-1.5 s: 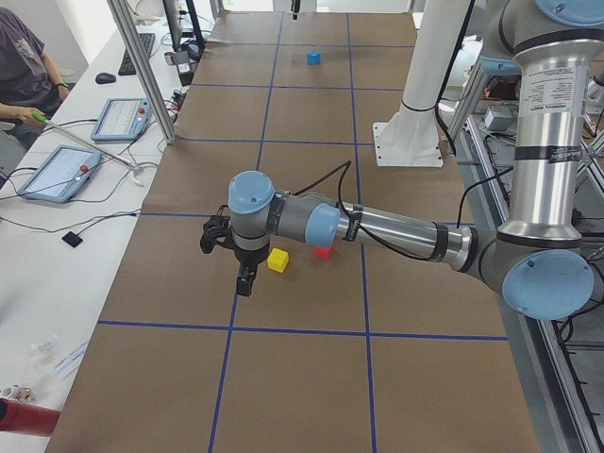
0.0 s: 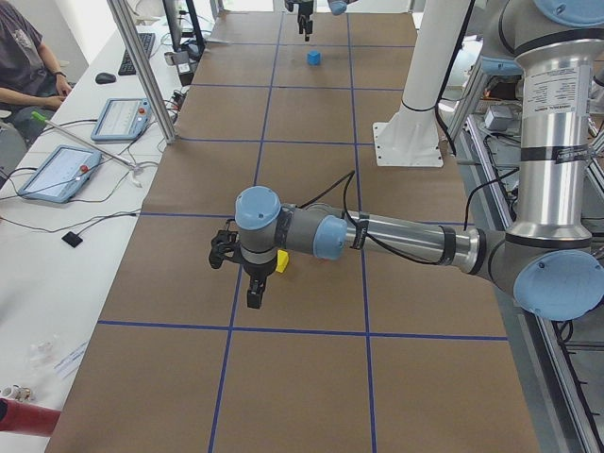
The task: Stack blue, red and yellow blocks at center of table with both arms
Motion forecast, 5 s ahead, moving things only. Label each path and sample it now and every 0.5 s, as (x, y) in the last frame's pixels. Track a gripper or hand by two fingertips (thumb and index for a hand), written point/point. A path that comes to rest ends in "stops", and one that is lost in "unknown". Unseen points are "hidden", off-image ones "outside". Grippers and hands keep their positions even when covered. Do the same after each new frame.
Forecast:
blue block: (313, 58) (313, 58) (313, 58) (313, 58) (309, 57) (297, 62) (286, 82) (285, 116) (284, 134) stops
human hand on the left: (59, 98)/(64, 104) (70, 80)/(75, 86) (81, 63)/(86, 68) (109, 43)/(116, 47) (112, 38)/(119, 37) (88, 52)/(95, 54) (68, 64)/(75, 72) (66, 63)/(72, 70) (64, 61)/(72, 70) (62, 60)/(76, 71) (60, 58)/(79, 73)
human hand on the right: (71, 89)/(67, 96) (71, 88)/(67, 96) (72, 88)/(67, 96) (72, 88)/(68, 96) (73, 88)/(68, 95) (74, 86)/(69, 94) (75, 83)/(71, 91) (76, 80)/(73, 88) (75, 76)/(75, 85) (73, 71)/(78, 80) (71, 67)/(81, 76)
robot's left gripper: (257, 304)/(265, 273) (256, 299)/(264, 268) (255, 298)/(264, 268) (255, 297)/(264, 266) (255, 295)/(264, 264) (254, 290)/(264, 260) (253, 285)/(264, 255) stops
robot's right gripper: (307, 43)/(302, 37) (316, 51)/(306, 45) (319, 54)/(308, 49) (321, 60)/(309, 56) (318, 63)/(311, 60) (301, 63)/(295, 59) (290, 92)/(287, 87) (286, 129)/(286, 123) (285, 138)/(285, 132) stops

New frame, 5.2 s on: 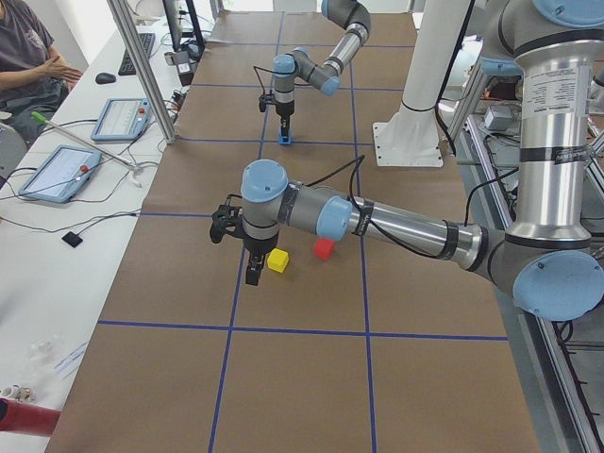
human hand on the left: (59, 58)/(80, 74) (62, 63)/(80, 75) (65, 68)/(80, 77) (65, 68)/(79, 78) (63, 67)/(78, 78) (63, 70)/(77, 81) (63, 71)/(76, 81) stops
robot's left gripper: (254, 282)/(262, 251) (254, 281)/(262, 251) (254, 279)/(262, 249) (261, 269)/(269, 238) (276, 272)/(284, 240) (279, 271)/(286, 240) (275, 263)/(280, 231) (273, 248)/(274, 219) (275, 245)/(275, 218) (278, 243)/(279, 217) (282, 240)/(286, 215)
robot's right gripper: (286, 142)/(286, 135) (285, 143)/(286, 133) (284, 140)/(285, 128) (277, 119)/(279, 109) (281, 96)/(284, 88) (283, 89)/(287, 81) (286, 77)/(289, 69) (290, 62)/(290, 53) (294, 49)/(294, 40) (295, 39)/(293, 31) (296, 36)/(295, 28)

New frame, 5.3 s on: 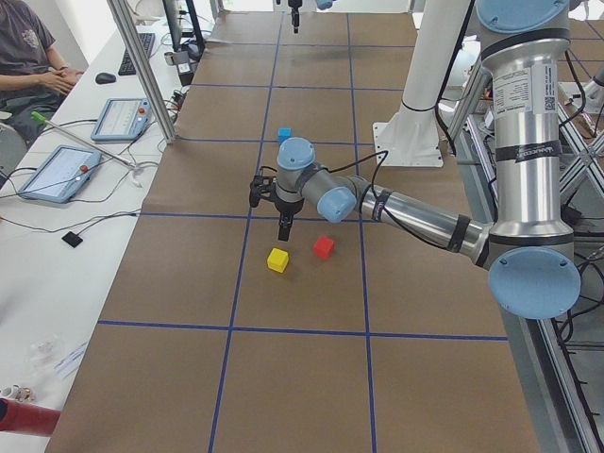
red block: (324, 248) (324, 248) (324, 248) (324, 248) (324, 248) (324, 248) (324, 248) (323, 248) (321, 240) (311, 206) (301, 171)
human hand on the left: (62, 75)/(75, 85) (61, 78)/(72, 88) (60, 80)/(70, 88) (59, 80)/(69, 88) (59, 78)/(69, 85) (57, 72)/(68, 79) (35, 38)/(43, 45) outside outside outside outside
human hand on the right: (75, 71)/(83, 75) (77, 71)/(83, 75) (78, 71)/(81, 78) (78, 72)/(79, 79) (78, 73)/(78, 81) (76, 75)/(74, 86) stops
robot's left gripper: (283, 239)/(288, 214) (283, 237)/(291, 214) (292, 243)/(303, 221) (308, 248)/(320, 228) (316, 251)/(328, 231) (318, 254)/(329, 235) (319, 257)/(331, 237) (319, 258)/(331, 239) (320, 253)/(327, 242) (309, 222)/(315, 211) (297, 168)/(300, 158)

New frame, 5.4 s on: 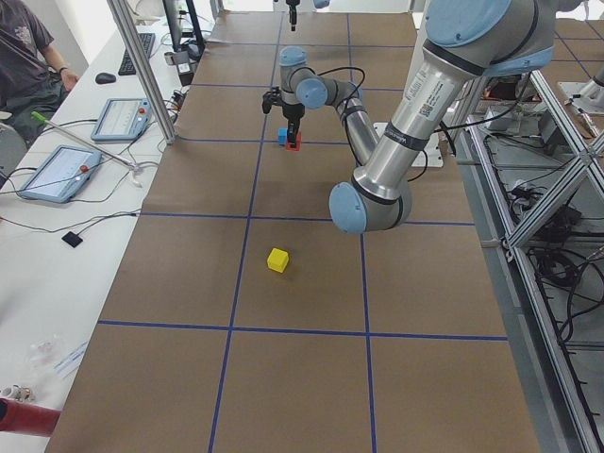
red block: (293, 142) (287, 135) (282, 128) stops
human hand on the left: outside outside outside outside (42, 67)/(50, 76) (47, 79)/(55, 86) (54, 94)/(61, 99) (57, 100)/(64, 104) stops
robot's left gripper: (293, 148)/(296, 139) (287, 137)/(290, 129) (282, 133)/(284, 126) stops

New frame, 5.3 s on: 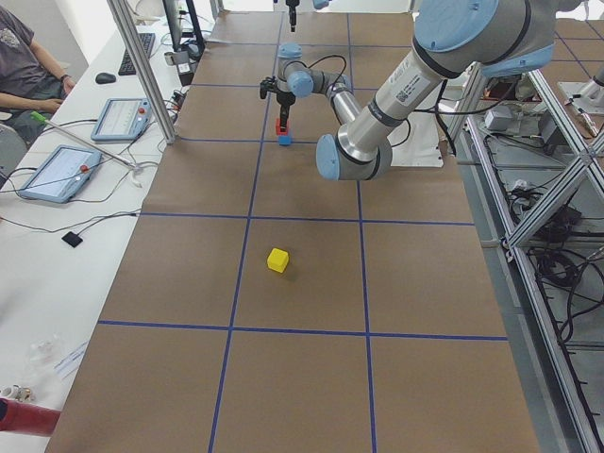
yellow block: (277, 260) (277, 260) (277, 260) (277, 260) (277, 260) (277, 260) (277, 260) (277, 259) (276, 245) (278, 196) (279, 146)
robot's left gripper: (283, 133)/(285, 121) (288, 127)/(292, 113) (275, 164)/(285, 149) (256, 232)/(272, 215) (266, 254)/(282, 234) (270, 267)/(284, 246) (271, 271)/(284, 250) (269, 270)/(282, 250) (270, 247)/(277, 234) (269, 166)/(273, 155) (279, 129)/(281, 120)

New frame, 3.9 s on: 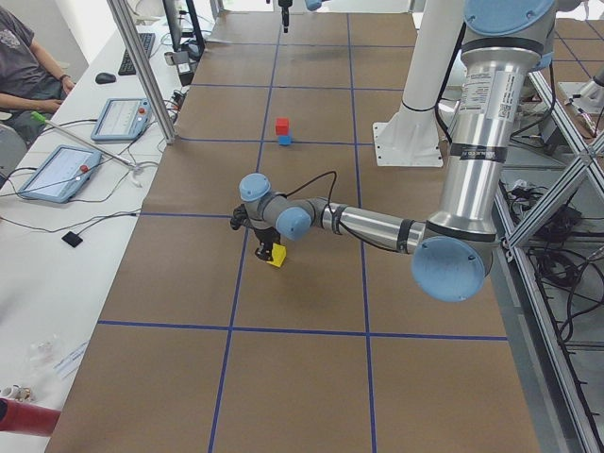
yellow block: (276, 255) (277, 206) (279, 156) (280, 118) stops
robot's left gripper: (271, 258)/(278, 245) (267, 180)/(270, 168) (279, 134)/(282, 125) (278, 120)/(280, 112) stops

